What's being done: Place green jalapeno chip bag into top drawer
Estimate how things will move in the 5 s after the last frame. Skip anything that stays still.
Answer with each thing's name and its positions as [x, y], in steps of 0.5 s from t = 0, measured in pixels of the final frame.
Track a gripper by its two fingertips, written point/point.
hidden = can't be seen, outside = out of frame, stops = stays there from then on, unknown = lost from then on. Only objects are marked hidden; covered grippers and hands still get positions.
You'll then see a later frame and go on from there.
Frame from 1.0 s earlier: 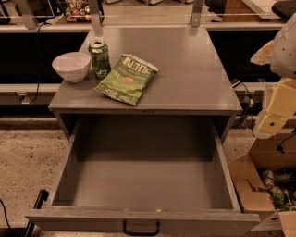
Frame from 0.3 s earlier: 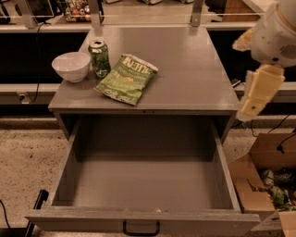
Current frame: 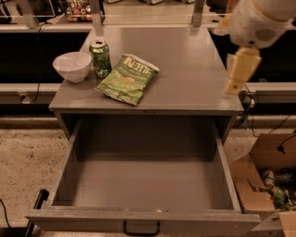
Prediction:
green jalapeno chip bag: [127, 79] [127, 79] [127, 79] [127, 79] [127, 79] [126, 80] [126, 80] [127, 79] [132, 75] [139, 71] [140, 79]
robot gripper with yellow fingers: [214, 31]/[227, 95] [195, 22]/[209, 79] [179, 25]/[194, 75] [164, 34]/[180, 79] [149, 43]/[165, 82] [143, 52]/[156, 84] [137, 62]/[147, 86] [135, 68]/[142, 84] [140, 67]/[144, 76] [149, 61]/[153, 69] [152, 67]/[156, 76]

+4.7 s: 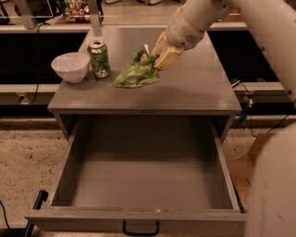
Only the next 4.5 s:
green jalapeno chip bag: [141, 69] [140, 83] [138, 97] [138, 112] [142, 125] [149, 134] [163, 145] [172, 153] [170, 151] [171, 164]
robot gripper with yellow fingers: [152, 58]/[156, 67] [152, 72]/[156, 81] [152, 86]/[156, 95] [154, 102]/[156, 111] [159, 116]/[160, 125] [165, 127]/[165, 135] [177, 140]/[175, 149] [186, 149]/[182, 158] [184, 147]/[180, 156] [182, 146]/[175, 161]

